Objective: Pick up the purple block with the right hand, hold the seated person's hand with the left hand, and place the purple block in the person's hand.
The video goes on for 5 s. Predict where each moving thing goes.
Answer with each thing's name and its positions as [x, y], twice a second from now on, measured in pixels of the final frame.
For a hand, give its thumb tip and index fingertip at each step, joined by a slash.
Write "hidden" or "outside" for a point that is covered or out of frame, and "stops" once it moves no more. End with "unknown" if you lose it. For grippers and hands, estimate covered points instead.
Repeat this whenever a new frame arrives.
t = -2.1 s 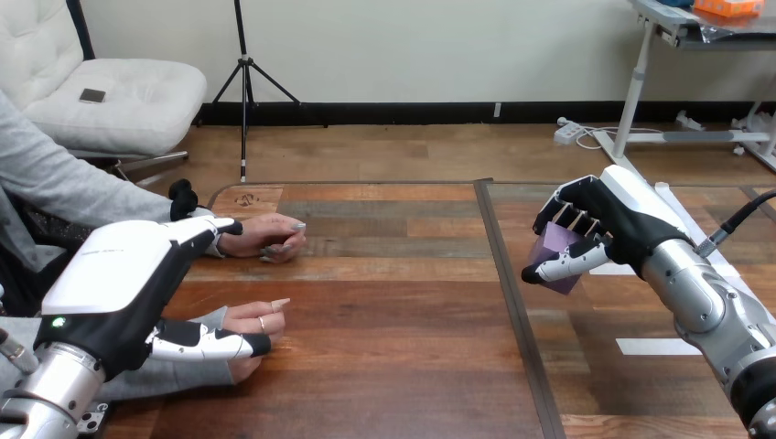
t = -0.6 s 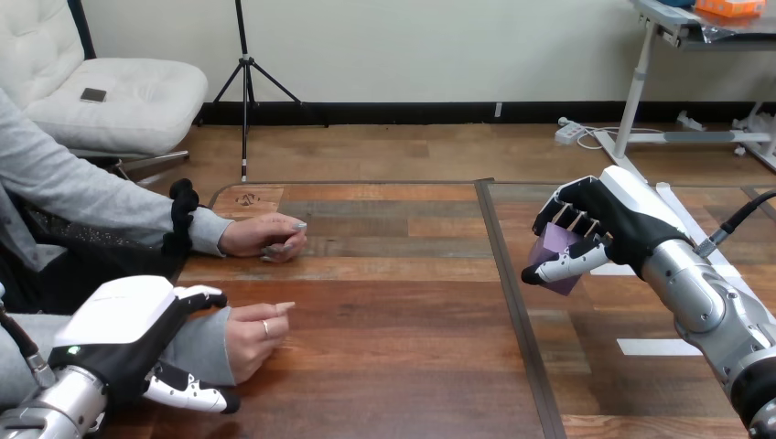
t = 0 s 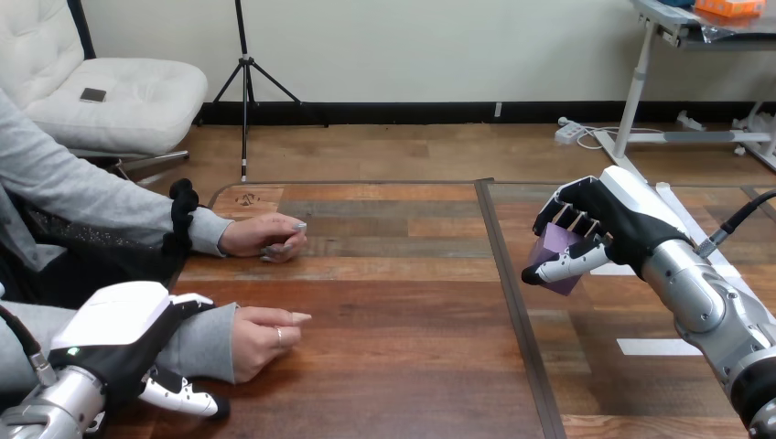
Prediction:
left robot hand: [226, 410]/[211, 307] [223, 405]/[213, 303] [211, 400]/[201, 305] [207, 397]/[195, 308] [210, 397]/[193, 313] [211, 396]/[192, 316] [211, 395]/[192, 316] [212, 393]/[193, 316] [215, 384]/[196, 315] [218, 376]/[199, 314] [226, 359]/[207, 299]
human hand on the right: [310, 317]/[298, 336] [315, 321]/[302, 338] [323, 329]/[309, 345] [326, 333]/[312, 348] [327, 333]/[313, 349] [327, 333]/[314, 349] [327, 331]/[313, 348] [327, 329]/[314, 347] [329, 323]/[317, 342] [331, 317]/[321, 337] [338, 294]/[331, 315]

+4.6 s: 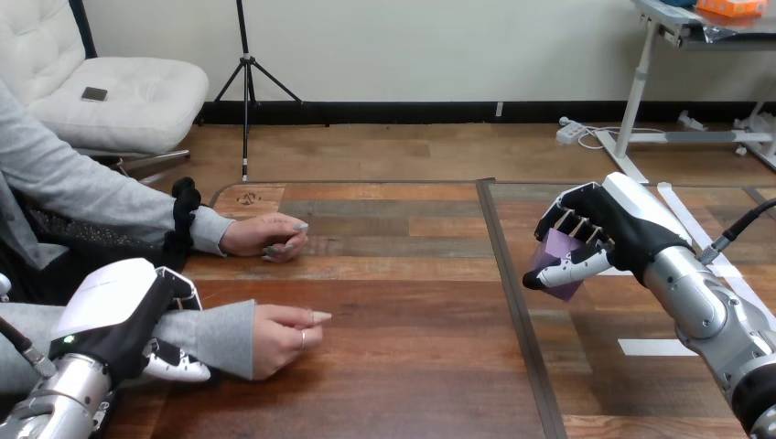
purple block: [559, 264] [559, 264] [558, 263] [557, 259] [554, 252] [546, 239] [526, 237] [505, 236] [486, 229] [461, 226] [446, 228]
left robot hand: [218, 375]/[200, 314] [228, 356]/[208, 295] [239, 336]/[217, 276] [248, 327]/[224, 266] [256, 321]/[230, 260] [262, 320]/[236, 260] [267, 320]/[240, 260] [274, 320]/[247, 259] [284, 317]/[255, 256] [295, 310]/[266, 251] [304, 301]/[274, 241]
right robot hand: [526, 281]/[538, 236] [526, 281]/[538, 236] [525, 279]/[537, 236] [523, 274]/[537, 230] [520, 265]/[537, 221] [511, 249]/[532, 208] [493, 244]/[516, 204] [472, 243]/[496, 203] [453, 234]/[478, 193] [429, 230]/[455, 190] [412, 233]/[439, 192]
human hand on the right: [331, 315]/[321, 336] [339, 289]/[333, 310] [349, 266]/[347, 285] [358, 257]/[364, 275] [366, 252]/[382, 272] [372, 252]/[394, 276] [376, 251]/[400, 278] [381, 244]/[410, 284] [385, 227]/[424, 286] [389, 207]/[440, 285] [392, 181]/[456, 280]

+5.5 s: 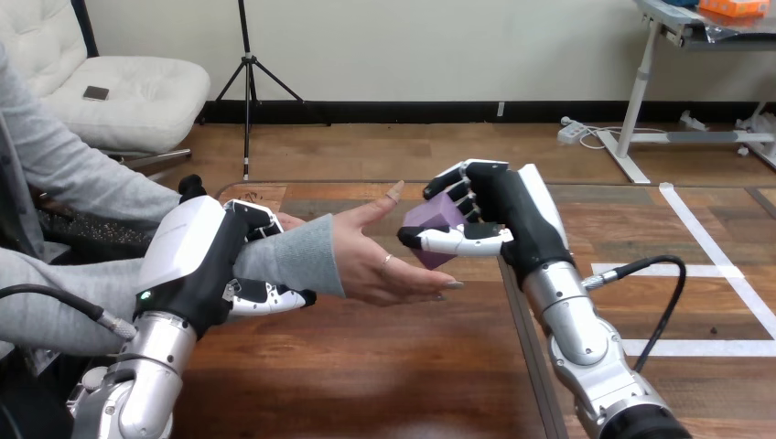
purple block: [434, 230] [421, 226] [417, 224] [417, 221] [417, 222] [416, 224] [416, 225] [416, 225] [416, 225] [420, 222] [422, 219]
left robot hand: [313, 297]/[283, 239] [318, 294]/[287, 236] [322, 293]/[290, 235] [324, 294]/[291, 235] [324, 294]/[292, 236] [324, 294]/[292, 236] [324, 295]/[295, 235] [326, 294]/[302, 232] [328, 294]/[309, 229] [330, 293]/[315, 224] [332, 291]/[320, 219]
right robot hand: [401, 235]/[427, 194] [387, 233]/[412, 191] [379, 228]/[404, 186] [378, 226]/[404, 181] [378, 227]/[403, 182] [377, 227]/[402, 184] [377, 228]/[400, 185] [376, 229]/[397, 187] [376, 229]/[395, 189] [375, 228]/[389, 192] [377, 222]/[384, 194]
human hand on the right: [403, 182]/[462, 285] [409, 184]/[464, 283] [415, 188]/[465, 284] [415, 183]/[466, 288] [415, 185]/[465, 289] [415, 186]/[465, 291] [415, 187]/[465, 292] [417, 186]/[466, 293] [418, 186]/[468, 293] [417, 183]/[467, 300] [416, 179]/[464, 306]

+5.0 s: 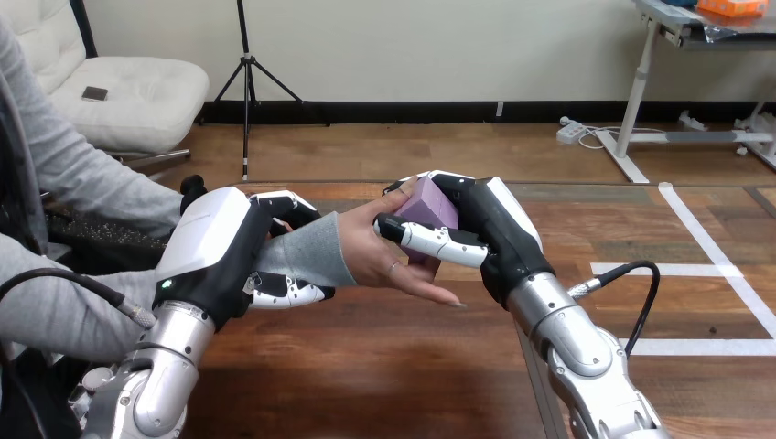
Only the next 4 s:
purple block: [422, 219] [418, 223] [415, 229] [412, 235] [401, 255] [374, 274] [347, 293] [332, 297] [331, 296]
left robot hand: [332, 291]/[320, 219] [333, 293]/[324, 221] [333, 297]/[318, 219] [339, 304]/[314, 218] [343, 302]/[309, 218] [316, 276]/[299, 198] [288, 250]/[290, 179] [254, 240]/[277, 177] [234, 263]/[273, 202]
right robot hand: [377, 222]/[384, 194] [399, 209]/[393, 189] [428, 192]/[412, 183] [441, 184]/[406, 180] [451, 183]/[409, 173] [489, 182]/[435, 167] [527, 181]/[460, 160] [565, 191]/[484, 160] [582, 228]/[498, 184]
human hand on the right: [416, 179]/[464, 306] [413, 183]/[460, 317] [412, 186]/[457, 317] [409, 195]/[456, 320] [402, 217]/[444, 322] [374, 241]/[414, 322] [346, 265]/[384, 323] [328, 268]/[370, 315] [328, 267]/[369, 313]

